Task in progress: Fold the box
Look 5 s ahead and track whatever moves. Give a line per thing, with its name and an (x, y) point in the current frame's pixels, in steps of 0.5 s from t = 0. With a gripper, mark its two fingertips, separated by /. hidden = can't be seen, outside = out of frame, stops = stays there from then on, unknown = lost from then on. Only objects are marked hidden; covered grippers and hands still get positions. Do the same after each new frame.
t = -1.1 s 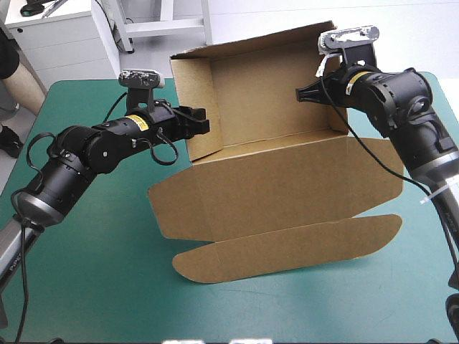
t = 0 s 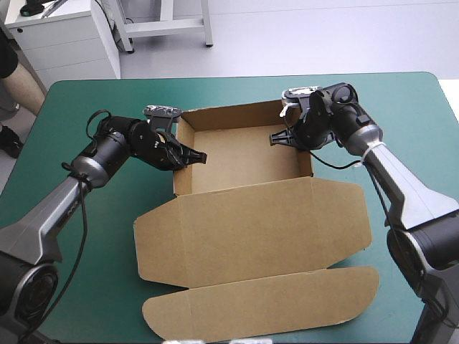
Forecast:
brown cardboard box: (254, 226) (254, 238) (251, 243) (251, 244) (251, 244) (251, 244) (252, 244) (281, 229) (355, 184) (392, 189) (394, 186)
left gripper: (181, 161)/(185, 161) (185, 177)/(189, 177) (171, 181)/(196, 189) (175, 160)/(197, 168) (150, 143)/(161, 164) (130, 212)/(143, 232) (113, 273)/(127, 293) (111, 271)/(124, 292) (110, 270)/(123, 291) (110, 269)/(123, 290) (112, 260)/(125, 281)
right gripper: (298, 147)/(303, 146) (297, 164)/(301, 163) (287, 175)/(311, 169) (280, 165)/(305, 158) (291, 154)/(313, 145) (290, 162)/(304, 157) (289, 169)/(296, 167) (313, 149)/(318, 148) (412, 114)/(417, 113) (454, 140)/(458, 142) (437, 138)/(458, 145)

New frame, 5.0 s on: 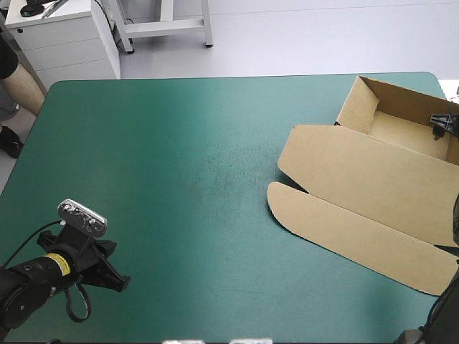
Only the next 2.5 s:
left gripper: (112, 259)/(125, 280) (110, 258)/(123, 279) (110, 257)/(123, 278) (115, 263)/(128, 284) (115, 269)/(128, 291) (111, 274)/(125, 298)
right gripper: (436, 138)/(458, 145) (435, 116)/(458, 122) (426, 107)/(450, 111) (377, 168)/(397, 163) (349, 242)/(367, 228) (351, 299)/(369, 280)

